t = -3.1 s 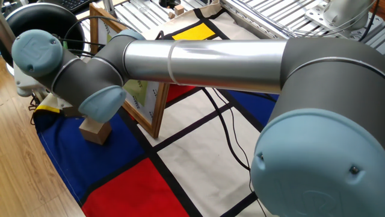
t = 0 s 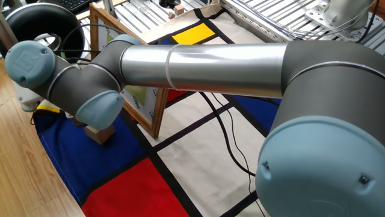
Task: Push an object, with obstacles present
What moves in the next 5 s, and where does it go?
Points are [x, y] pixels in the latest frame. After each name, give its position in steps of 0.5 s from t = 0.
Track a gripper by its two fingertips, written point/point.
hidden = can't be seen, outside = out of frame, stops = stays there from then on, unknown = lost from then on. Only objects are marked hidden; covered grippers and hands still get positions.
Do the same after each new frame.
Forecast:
wooden cube: [99, 130] [100, 130] [100, 130] [100, 130] [101, 131] [103, 132] [103, 133] [104, 133] [105, 135] [106, 137] [108, 139]
gripper: [91, 101]/[90, 99] [90, 106]/[90, 104] [88, 113]/[88, 111] [89, 113]/[88, 111] [92, 113]/[91, 111] [92, 116]/[92, 114] [92, 116]/[91, 114] [94, 114]/[93, 112] [94, 117]/[93, 115] [95, 120]/[94, 118] [101, 122]/[100, 120]

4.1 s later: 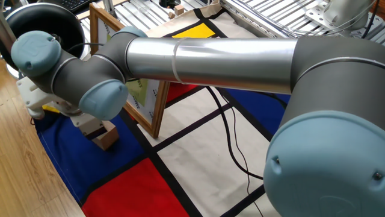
wooden cube: [105, 136] [106, 137] [109, 140] [111, 145] [114, 150] [116, 154] [118, 157] stops
gripper: [94, 118]/[93, 116] [95, 120]/[94, 118] [101, 123]/[100, 121] [101, 129]/[100, 127] [104, 135]/[103, 133] [111, 142]/[110, 141] [99, 133]/[99, 131] [76, 108]/[76, 106] [75, 88]/[75, 86] [89, 73]/[90, 70] [79, 77]/[80, 75]

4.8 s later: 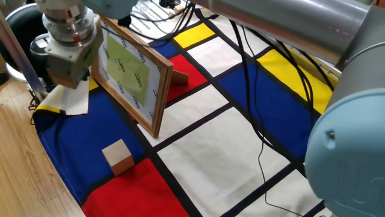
gripper: [86, 75]/[88, 73] [71, 78]/[73, 76] [74, 81]/[76, 79] [77, 64]/[79, 62] [93, 37]/[94, 35] [122, 32]/[124, 30] [123, 32]/[125, 31] [127, 28]/[129, 27] [147, 18]/[149, 17] [157, 26]/[158, 24] [156, 32]/[157, 30]

